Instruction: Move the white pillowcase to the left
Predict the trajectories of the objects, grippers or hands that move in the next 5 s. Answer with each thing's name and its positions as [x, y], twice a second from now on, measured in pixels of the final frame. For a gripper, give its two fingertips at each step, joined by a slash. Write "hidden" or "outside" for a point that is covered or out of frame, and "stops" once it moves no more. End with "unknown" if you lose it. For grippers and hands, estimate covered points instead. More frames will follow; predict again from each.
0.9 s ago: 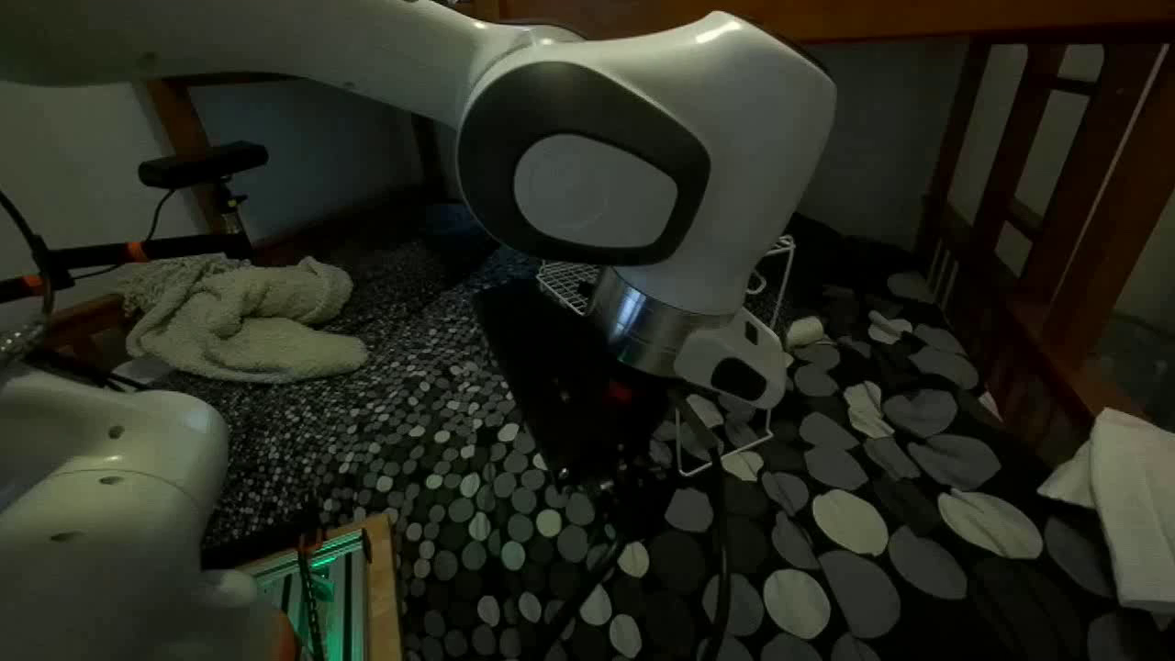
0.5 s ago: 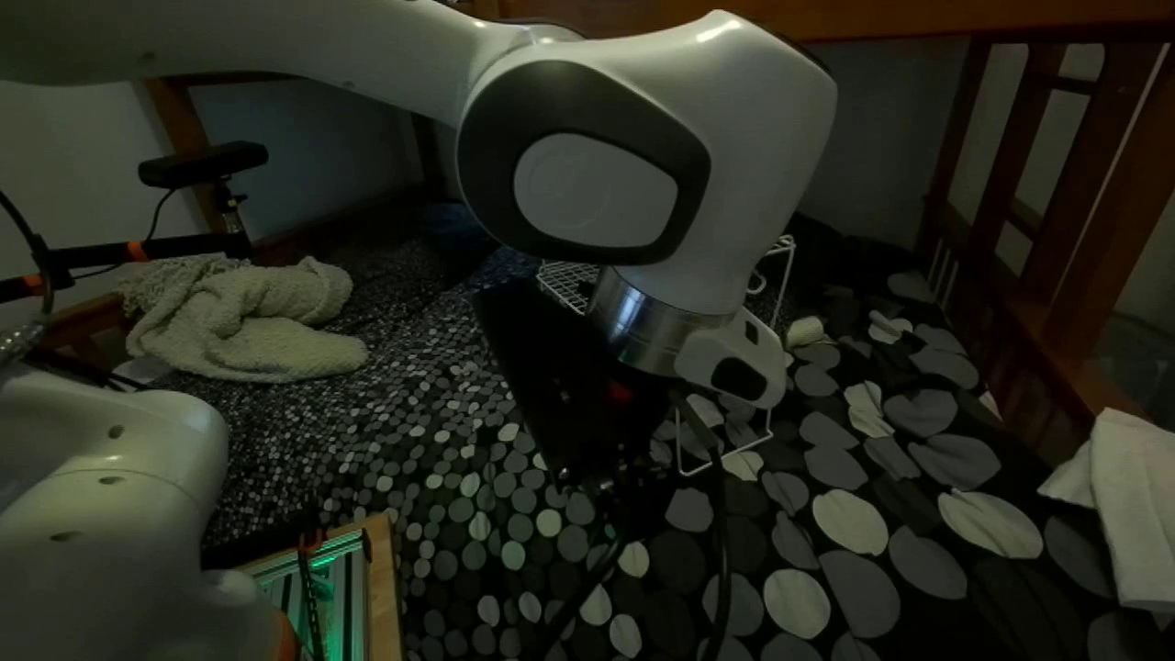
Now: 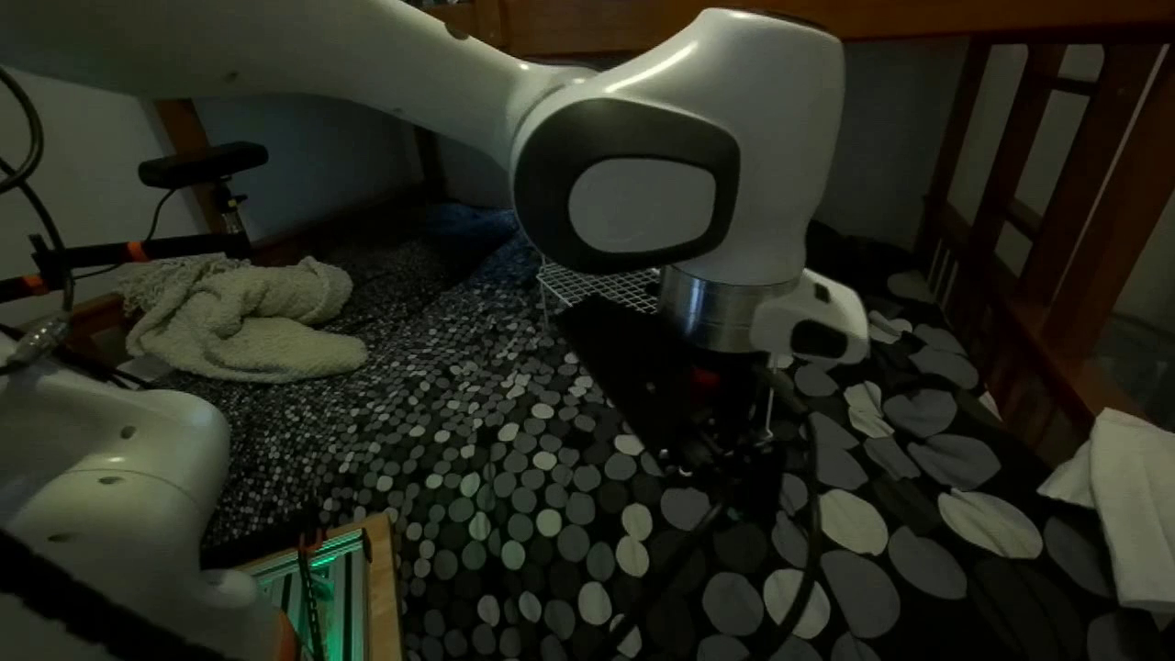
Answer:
white pillowcase: [1140, 507] [1140, 507] [1140, 507] [1140, 507] [1140, 507] [1140, 507] [1140, 507] [1140, 507] [1139, 505] [1139, 504] [1111, 487]
gripper: [721, 526]/[663, 455] [922, 481]/[835, 444] [1119, 480]/[1002, 468] [1171, 484]/[1060, 488] outside/[1065, 486] [1130, 449]/[1042, 469] [1132, 472]/[1053, 494] [1152, 506]/[1079, 525] [1155, 523]/[1125, 531] [1135, 525]/[1132, 526] [1055, 472]/[1052, 473]

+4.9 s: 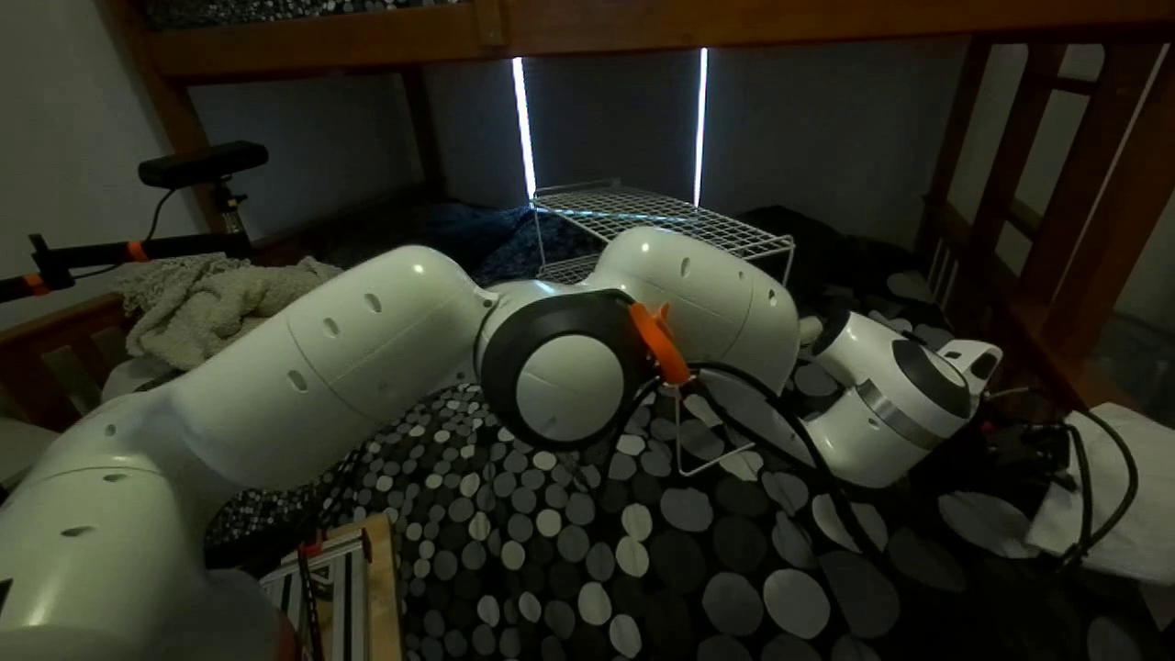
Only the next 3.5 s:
white pillowcase: [1120, 490] [1054, 464] [976, 457] [882, 462] [836, 463] stops
gripper: [1067, 483]/[1065, 484] [980, 415]/[977, 416] [865, 398]/[863, 400] [752, 415]/[750, 416] [770, 409]/[745, 425] [838, 406]/[772, 424] [816, 373]/[744, 364] [819, 340]/[747, 319]

